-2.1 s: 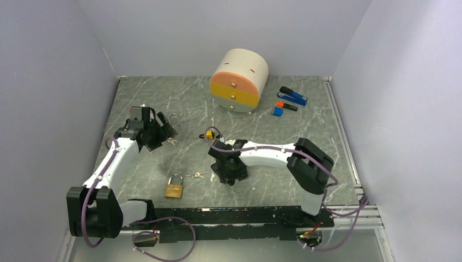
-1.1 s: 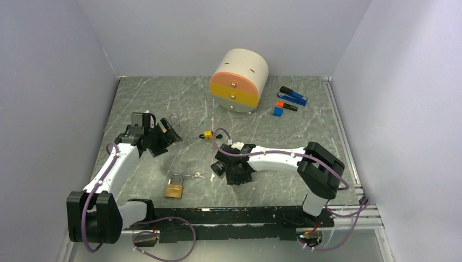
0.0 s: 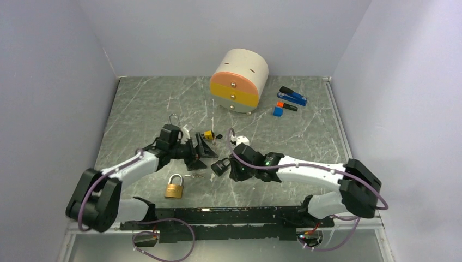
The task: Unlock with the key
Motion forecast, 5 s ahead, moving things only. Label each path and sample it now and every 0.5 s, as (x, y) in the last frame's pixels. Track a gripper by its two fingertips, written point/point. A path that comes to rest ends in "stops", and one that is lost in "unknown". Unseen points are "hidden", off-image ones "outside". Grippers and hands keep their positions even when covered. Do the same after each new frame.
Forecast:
black-headed key: hidden hidden hidden (232, 156) (237, 142) (240, 134) (242, 133) (247, 136) (253, 145) (260, 154) (262, 157)
robot's left gripper: (206, 166)/(217, 156) (224, 162)/(233, 154) (231, 163)/(231, 163) (234, 154)/(234, 154) (244, 131)/(244, 131) (247, 122)/(247, 122) (249, 121)/(249, 121) (244, 124)/(249, 118) (220, 136)/(237, 132) (213, 161)/(233, 165) (215, 168)/(234, 170)
robot's right gripper: (232, 175)/(236, 174) (227, 173)/(230, 171) (225, 172)/(228, 170) (225, 164)/(241, 160) (245, 135)/(253, 138) (242, 135)/(246, 138) (241, 134)/(242, 135) (245, 136)/(245, 136) (252, 149)/(252, 149) (260, 158)/(260, 158) (263, 161)/(263, 161)

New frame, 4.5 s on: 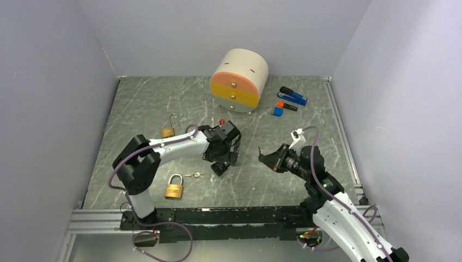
black padlock: (222, 166) (222, 166) (222, 167) (227, 164) (236, 158) (238, 153) stops
black-headed key: (261, 155) (262, 157) (263, 158) (261, 161) (257, 166) (253, 171) (251, 168) (249, 166) stops
robot's left gripper: (213, 161)/(232, 165) (215, 169)/(234, 170) (213, 173)/(230, 172) (220, 173)/(232, 171) (239, 162)/(249, 154) (237, 159)/(246, 150) stops
robot's right gripper: (261, 158)/(261, 158) (263, 161)/(263, 161) (263, 161)/(264, 161) (262, 164)/(262, 164) (258, 171)/(259, 171) (254, 174)/(254, 174) (252, 173)/(252, 172) (251, 167)/(251, 167) stops

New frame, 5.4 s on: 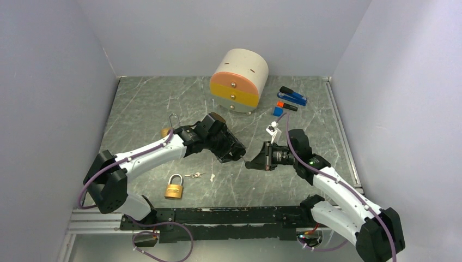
black padlock: (237, 150) (236, 150) (234, 148) (232, 148) (232, 146) (232, 143) (235, 138) (244, 133) (256, 130) (263, 131) (265, 132)
black-headed key: (247, 163) (245, 162) (243, 159) (240, 157) (238, 154) (237, 151) (238, 151) (241, 148) (248, 147) (252, 148) (253, 148)
robot's left gripper: (236, 158)/(245, 148) (235, 157)/(243, 147) (234, 155)/(241, 145) (232, 156)/(239, 145) (232, 155)/(239, 144) (231, 152)/(238, 141) (234, 149)/(241, 139) (239, 141)/(246, 136) (253, 138)/(258, 138) (261, 138)/(262, 140) (261, 139)/(263, 141)
robot's right gripper: (248, 165)/(248, 165) (246, 163)/(246, 163) (245, 161)/(245, 161) (240, 158)/(241, 158) (237, 154)/(238, 154) (236, 151)/(236, 151) (236, 152)/(236, 152) (246, 139)/(251, 145) (266, 127)/(273, 130) (268, 122)/(274, 124) (266, 122)/(267, 122)

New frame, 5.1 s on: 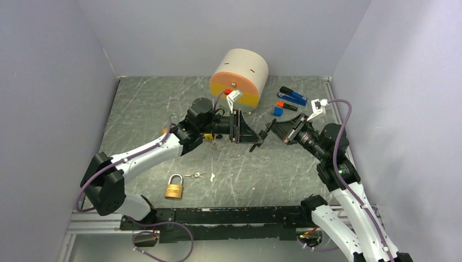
black padlock: (265, 132) (255, 141) (254, 143) (253, 144) (264, 141) (269, 135) stops
black-headed key: (253, 148) (242, 153) hidden hidden hidden (263, 144) stops
robot's left gripper: (260, 138)/(263, 140) (243, 143)/(253, 146) (244, 142)/(255, 145) (241, 142)/(252, 145) (256, 139)/(267, 142) (259, 135)/(275, 138) (238, 128)/(257, 129) (202, 148)/(215, 145) (208, 142)/(219, 140) (210, 142)/(219, 140) (214, 142)/(215, 142)
robot's right gripper: (268, 124)/(269, 124) (267, 140)/(268, 140) (268, 141)/(272, 143) (278, 147)/(288, 152) (283, 151)/(294, 157) (284, 153)/(295, 159) (275, 155)/(286, 160) (267, 159)/(277, 163) stops

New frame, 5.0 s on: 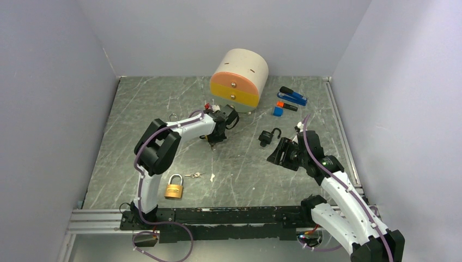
small silver keys on a ring: (214, 145) (224, 147) (240, 151) (254, 144) (259, 131) (263, 120) (242, 157) (239, 155) (239, 155) hidden hidden
robot's left gripper: (214, 142)/(215, 142) (219, 150)/(219, 150) (240, 148)/(240, 148) (255, 143)/(255, 143) (262, 127)/(262, 127) (265, 120)/(265, 120) (255, 124)/(256, 124) (206, 155)/(220, 150) (203, 158)/(216, 153) (197, 161)/(211, 157) (195, 165)/(208, 161)
robot's right gripper: (269, 159)/(279, 162) (268, 159)/(278, 162) (257, 156)/(268, 160) (259, 145)/(268, 146) (265, 124)/(269, 128) (268, 115)/(268, 116) (265, 125)/(266, 127) (253, 158)/(262, 161) (242, 153)/(248, 156) (236, 152)/(243, 155) (241, 157)/(241, 158)

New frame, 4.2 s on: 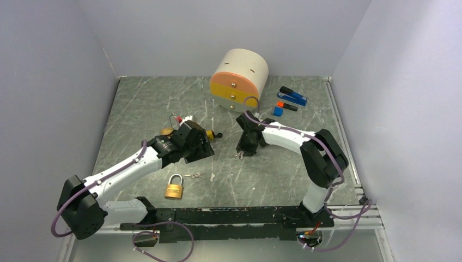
small silver keys on a ring: (239, 155) hidden hidden hidden (230, 140) (230, 138) (230, 136) (230, 134) (229, 130) (230, 124) (229, 121)
robot's left gripper: (200, 157)/(213, 153) (195, 165)/(208, 161) (197, 165)/(213, 161) (202, 153)/(218, 146) (212, 125)/(222, 129) (230, 114)/(230, 116) (232, 118)/(230, 121) (235, 125)/(235, 125) (233, 121)/(233, 121) (232, 111)/(232, 111) (232, 107)/(232, 107)
robot's right gripper: (238, 152)/(243, 155) (239, 157)/(243, 158) (241, 157)/(241, 157) (235, 148)/(235, 148) (235, 130)/(235, 130) (236, 130)/(236, 130) (235, 134)/(235, 134) (234, 135)/(234, 134) (234, 134)/(238, 123) (236, 116)/(241, 106) (232, 113)/(234, 107)

